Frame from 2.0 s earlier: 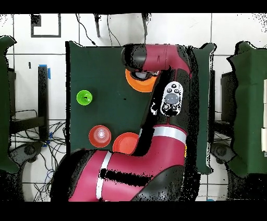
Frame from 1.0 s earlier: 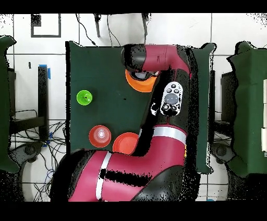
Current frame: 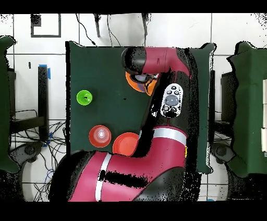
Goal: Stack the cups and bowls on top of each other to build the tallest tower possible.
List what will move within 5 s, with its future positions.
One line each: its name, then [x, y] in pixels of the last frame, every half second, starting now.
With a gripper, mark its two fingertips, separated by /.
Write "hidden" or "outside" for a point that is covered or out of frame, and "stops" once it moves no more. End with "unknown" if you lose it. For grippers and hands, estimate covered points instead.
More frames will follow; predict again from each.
small orange cup: [152, 87] [145, 89] [137, 86] [134, 84] [130, 78] [129, 71] [135, 64] [140, 61] [139, 62] [139, 65] [150, 73]
translucent blue bowl: [148, 82] [144, 82] [140, 80] [139, 78] [136, 75] [136, 70] [141, 67] [146, 65] [146, 65] [146, 68] [154, 73]
gripper: [150, 73]/[157, 76] [150, 73]/[157, 76] [149, 73]/[157, 76] [149, 70]/[156, 73] [148, 69]/[156, 72] [148, 69]/[156, 71] [155, 69]/[162, 72] [157, 69]/[165, 72] [157, 68]/[164, 71] [156, 71]/[164, 75] [166, 75]/[172, 77]

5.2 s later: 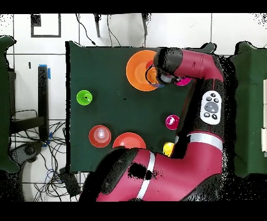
small orange cup: [154, 75] [158, 82] [156, 82] [152, 80] [149, 78] [149, 74] [150, 71] [151, 68] stops
translucent blue bowl: [158, 75] [158, 75] [157, 75] [154, 73] [151, 72] [151, 69] [151, 67] [152, 66] stops
gripper: [170, 77]/[170, 77] [171, 76]/[171, 76] [170, 76]/[170, 76] [165, 75]/[165, 75] [162, 73]/[162, 73] [163, 69]/[163, 69] [163, 68]/[163, 68] [164, 67]/[164, 67] [166, 67]/[166, 67] [164, 66]/[167, 67] [162, 65]/[170, 68]

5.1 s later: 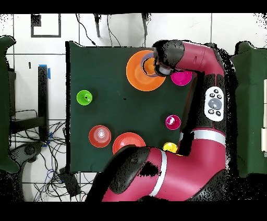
gripper: [162, 65]/[170, 68] [163, 65]/[171, 68] [165, 65]/[174, 67] [166, 65]/[175, 68] [165, 65]/[174, 67] [168, 66]/[177, 69] [172, 72]/[181, 75] [174, 73]/[182, 76] [172, 77]/[180, 78] [171, 76]/[179, 77] [171, 75]/[179, 76]

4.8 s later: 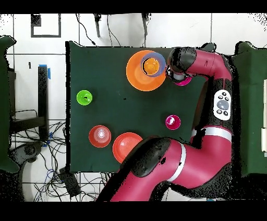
gripper: [171, 76]/[179, 77] [171, 74]/[179, 76] [172, 70]/[180, 72] [173, 70]/[180, 72] [173, 71]/[181, 72] [175, 65]/[183, 67] [178, 60]/[186, 62] [180, 59]/[188, 61] [181, 61]/[189, 63] [181, 64]/[189, 67] [179, 66]/[186, 70]

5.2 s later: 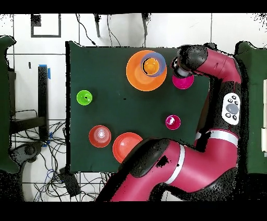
magenta bowl: [183, 79] [183, 79] [183, 79] [183, 79] [183, 79] [184, 79] [186, 79] [189, 77] [190, 77] [190, 75] [191, 74]
gripper: [177, 67]/[185, 71] [176, 68]/[183, 72] [175, 70]/[182, 74] [172, 74]/[178, 78] [170, 76]/[177, 80] [172, 74]/[179, 77] [179, 73]/[179, 73] [181, 72]/[181, 72] [181, 71]/[181, 71] stops

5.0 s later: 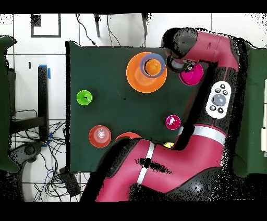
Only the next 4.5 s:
magenta bowl: [191, 74] [190, 73] [187, 70] [183, 66] hidden hidden hidden hidden hidden hidden
gripper: [182, 69]/[182, 69] [181, 69]/[181, 69] [178, 68]/[178, 68] [175, 63]/[175, 63] [174, 59]/[174, 59] [173, 59]/[173, 59] [166, 63]/[166, 63] [159, 63]/[159, 63] [159, 63]/[159, 63] [157, 63]/[157, 63]

